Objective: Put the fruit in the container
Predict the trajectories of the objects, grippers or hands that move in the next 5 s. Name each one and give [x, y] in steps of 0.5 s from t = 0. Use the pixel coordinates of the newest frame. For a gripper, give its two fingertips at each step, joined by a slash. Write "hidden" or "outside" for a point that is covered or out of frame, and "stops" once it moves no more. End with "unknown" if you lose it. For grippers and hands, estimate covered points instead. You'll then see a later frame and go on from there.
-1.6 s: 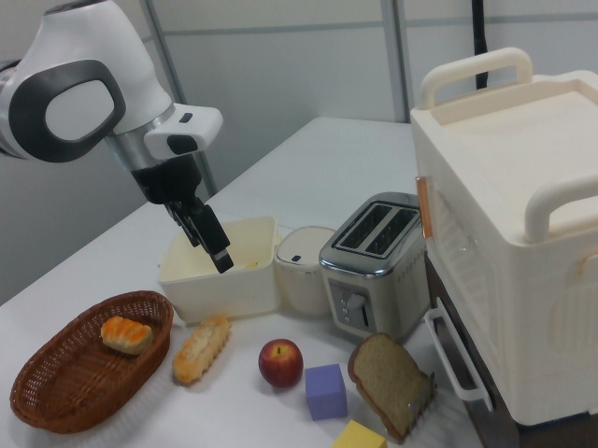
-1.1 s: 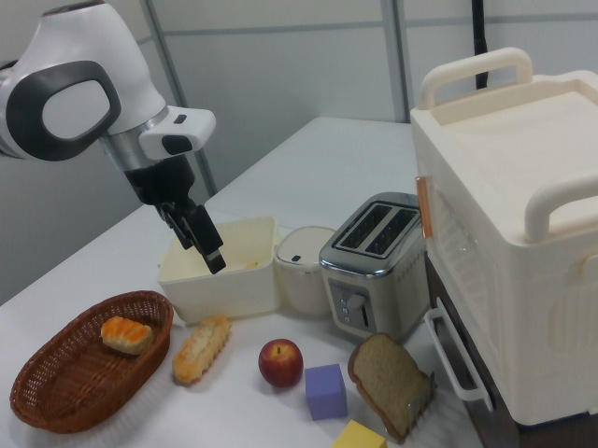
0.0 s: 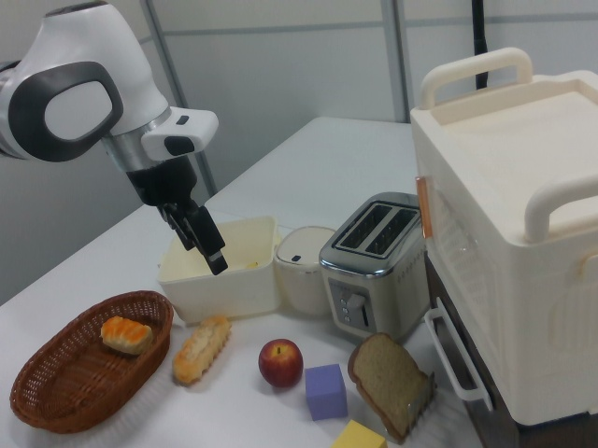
gripper: [221, 270]/[196, 248] [222, 270]/[196, 248] [223, 272]/[196, 251] [223, 275]/[197, 253] [225, 278]/[199, 257] [229, 291]/[201, 273] [232, 294]/[203, 277] [234, 295]/[205, 277] [241, 303]/[211, 286] [259, 321]/[229, 305] [275, 341]/[246, 323]

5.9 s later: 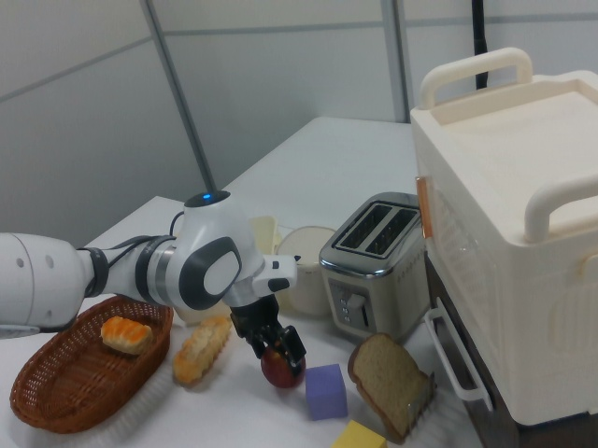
red apple: [283, 364] [284, 361] [263, 311] [241, 260] [227, 246] [214, 236] [200, 226] [213, 241] [227, 258] [231, 269] [217, 271]
gripper: [296, 372]/[264, 356] [297, 373]/[269, 360] [296, 372]/[268, 358] [260, 276]/[232, 266] [220, 245]/[192, 238] [220, 227]/[192, 225] [213, 228]/[184, 229] [215, 226]/[186, 228] [216, 226]/[183, 230] [218, 229]/[186, 231] [172, 240]/[143, 232]

